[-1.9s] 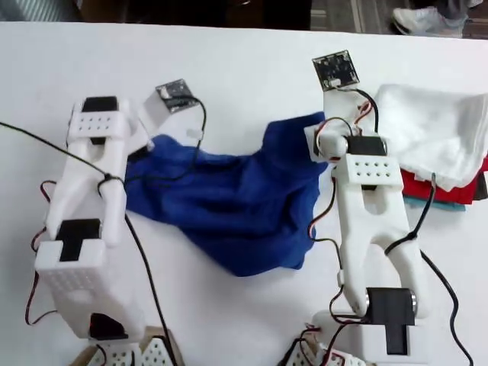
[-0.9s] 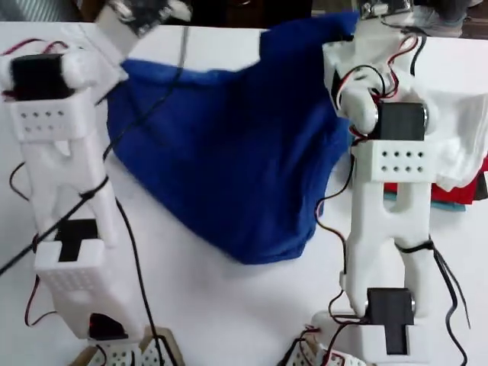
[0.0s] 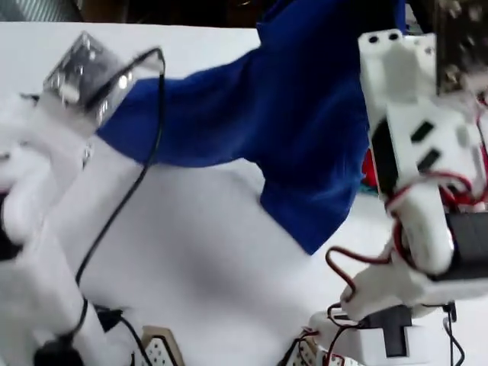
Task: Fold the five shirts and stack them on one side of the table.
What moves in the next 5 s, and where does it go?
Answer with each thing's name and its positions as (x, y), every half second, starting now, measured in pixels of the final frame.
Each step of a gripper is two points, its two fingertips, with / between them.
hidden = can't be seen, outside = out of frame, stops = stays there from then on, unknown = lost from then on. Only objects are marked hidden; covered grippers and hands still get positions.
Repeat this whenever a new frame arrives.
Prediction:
blue printed T-shirt: (255, 122) (251, 151) (256, 205) (252, 220) (237, 168) (225, 166) (225, 178) (228, 190) (230, 202) (230, 210) (229, 213)
left gripper: (53, 95)/(63, 101) (29, 128)/(39, 132) (18, 159)/(29, 166) (27, 165)/(38, 173) (59, 112)/(68, 117) (87, 93)/(93, 97) (106, 104)/(112, 107) (115, 136)/(120, 139) (118, 181)/(123, 185) (116, 216)/(122, 219) (120, 239)/(125, 242)
right gripper: (371, 2)/(384, 2) (383, 27)/(399, 30) (422, 114)/(444, 116) (399, 131)/(422, 127) (321, 26)/(334, 24) (284, 25)/(292, 23) (280, 67)/(287, 65) (290, 94)/(296, 93) (304, 146)/(310, 144) (317, 206)/(323, 204) (319, 241)/(326, 238)

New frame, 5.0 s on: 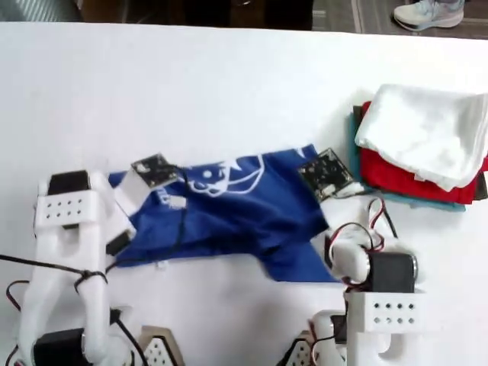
blue printed T-shirt: (229, 213) (228, 214) (232, 217) (231, 218) (226, 210) (221, 197) (219, 195) (218, 195) (217, 197) stops
left gripper: (120, 239)/(125, 242) (114, 238)/(127, 247) (82, 188)/(108, 206) (111, 175)/(132, 192) (109, 169)/(125, 181) (101, 153)/(115, 163) (85, 141)/(104, 155) (102, 189)/(121, 204) (107, 215)/(125, 229) (90, 211)/(108, 224) (88, 188)/(108, 201)
right gripper: (319, 241)/(326, 238) (322, 261)/(332, 255) (334, 216)/(361, 206) (290, 181)/(312, 171) (284, 161)/(303, 154) (286, 138)/(305, 132) (288, 112)/(309, 107) (271, 144)/(293, 136) (267, 219)/(288, 208) (284, 243)/(303, 231) (280, 264)/(301, 250)

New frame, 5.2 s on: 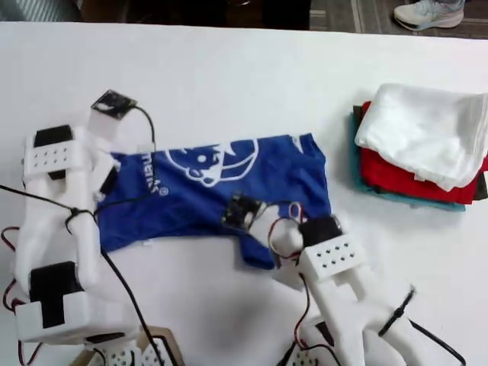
blue printed T-shirt: (217, 200) (217, 200) (217, 200) (217, 200) (217, 201) (217, 201) (215, 197) (213, 193) (210, 189) stops
right gripper: (277, 273)/(298, 258) (279, 284)/(300, 271) (283, 272)/(302, 260) (287, 259)/(306, 248) (283, 271)/(294, 265) (283, 264)/(289, 261) (279, 227)/(285, 224) (274, 191)/(280, 188) (270, 154)/(276, 151) (260, 157)/(272, 151) (236, 169)/(251, 160)

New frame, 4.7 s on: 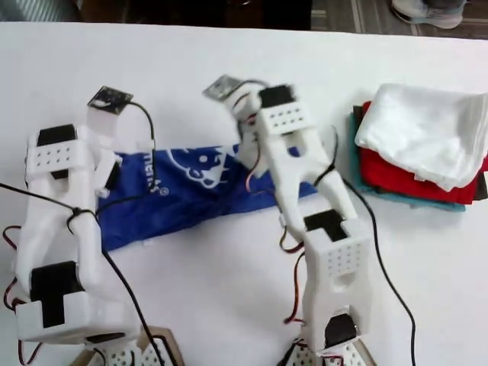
blue printed T-shirt: (210, 187) (210, 187) (210, 187) (210, 187) (210, 187) (210, 187) (210, 186) (183, 189) (153, 191) (189, 185) (195, 184)
left gripper: (90, 178)/(111, 188) (87, 178)/(108, 188) (85, 182)/(109, 189) (82, 185)/(109, 190) (81, 195)/(109, 197) (93, 210)/(117, 207) (101, 206)/(115, 204) (69, 205)/(76, 204) (51, 191)/(58, 190) (158, 161)/(165, 164) (203, 164)/(215, 170)
right gripper: (249, 169)/(264, 160) (227, 169)/(242, 160) (253, 167)/(269, 158) (278, 165)/(296, 156) (291, 163)/(310, 154) (292, 164)/(311, 155) (292, 164)/(311, 155) (293, 165)/(312, 155) (309, 176)/(329, 169) (357, 198)/(379, 197) (362, 201)/(384, 201)

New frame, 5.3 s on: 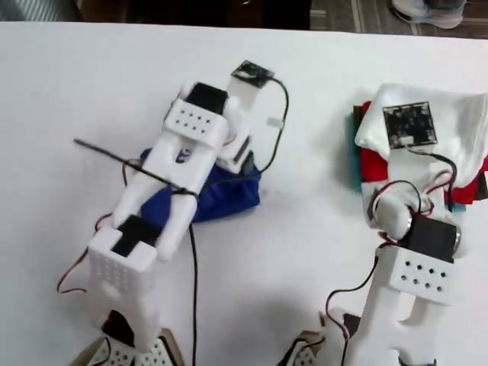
blue printed T-shirt: (198, 183) (198, 183) (198, 183) (198, 184) (199, 186) (200, 188) (200, 188) (200, 189) (201, 192) stops
left gripper: (230, 166)/(246, 175) (100, 143)/(114, 144) (0, 172)/(7, 163) outside outside outside outside outside outside outside outside
right gripper: (364, 202)/(387, 204) (300, 186)/(321, 180) (209, 173)/(226, 162) (186, 188)/(202, 177) (194, 194)/(208, 184) (202, 200)/(215, 191) (204, 202)/(215, 194) (207, 204)/(215, 197) (218, 217)/(226, 212) (230, 231)/(237, 226) (236, 203)/(245, 198)

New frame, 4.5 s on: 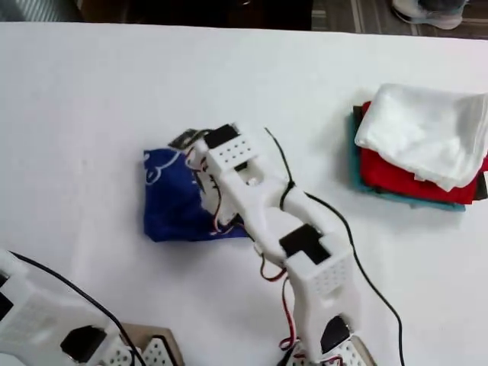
blue printed T-shirt: (201, 194) (202, 194) (202, 194) (202, 194) (202, 193) (201, 185) (200, 176) (202, 180) stops
right gripper: (230, 231)/(237, 226) (236, 203)/(245, 198) (242, 175)/(254, 169) (240, 164)/(253, 157) (238, 161)/(248, 156) (234, 149)/(242, 145) (228, 136)/(237, 131) (231, 144)/(247, 135) (223, 172)/(245, 161) (227, 178)/(248, 168) (229, 181)/(249, 170)

